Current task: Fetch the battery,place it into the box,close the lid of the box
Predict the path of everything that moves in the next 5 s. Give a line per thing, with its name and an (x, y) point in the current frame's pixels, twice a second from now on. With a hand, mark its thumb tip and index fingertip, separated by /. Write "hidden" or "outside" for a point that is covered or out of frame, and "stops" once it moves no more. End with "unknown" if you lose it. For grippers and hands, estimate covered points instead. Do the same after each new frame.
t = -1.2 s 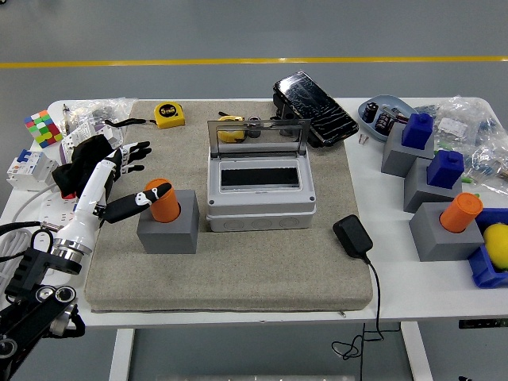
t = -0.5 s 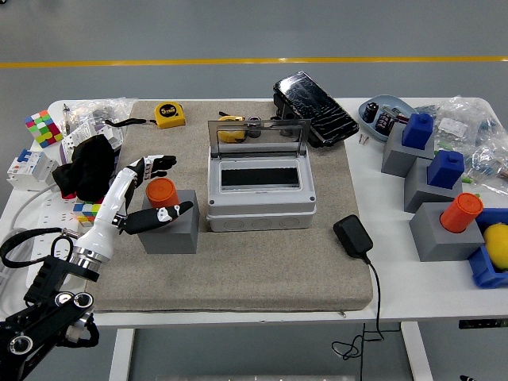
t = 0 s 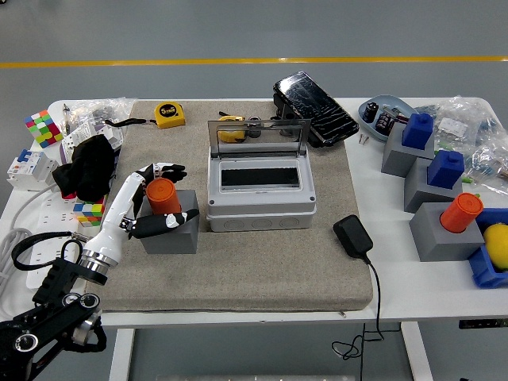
orange cylindrical battery: (164, 200) (162, 199) (168, 197) (194, 182) (229, 175) (250, 179) (258, 175) (261, 175) stops
left robot hand: (198, 212)/(184, 168) (198, 199)/(180, 176) (206, 191)/(185, 184) (235, 188)/(216, 173) (267, 200)/(257, 165) (283, 208)/(283, 164) (291, 204)/(292, 160) (294, 206)/(298, 161) (298, 200)/(306, 155) (303, 170)/(302, 123) (295, 164)/(286, 119)

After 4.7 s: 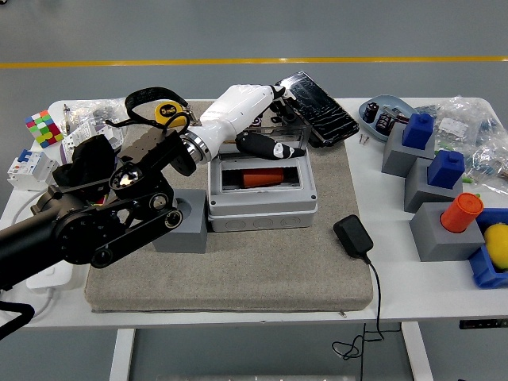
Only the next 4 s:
transparent hinged box lid: (260, 141) (259, 147) (261, 160) (261, 172) stops
left robot hand: (304, 152)/(298, 106) (289, 172)/(278, 127) (283, 194)/(271, 151) (290, 177)/(269, 135) (162, 100)/(153, 78) (71, 89)/(68, 80) (54, 92)/(51, 85) (52, 88)/(50, 82) (44, 81)/(46, 76)

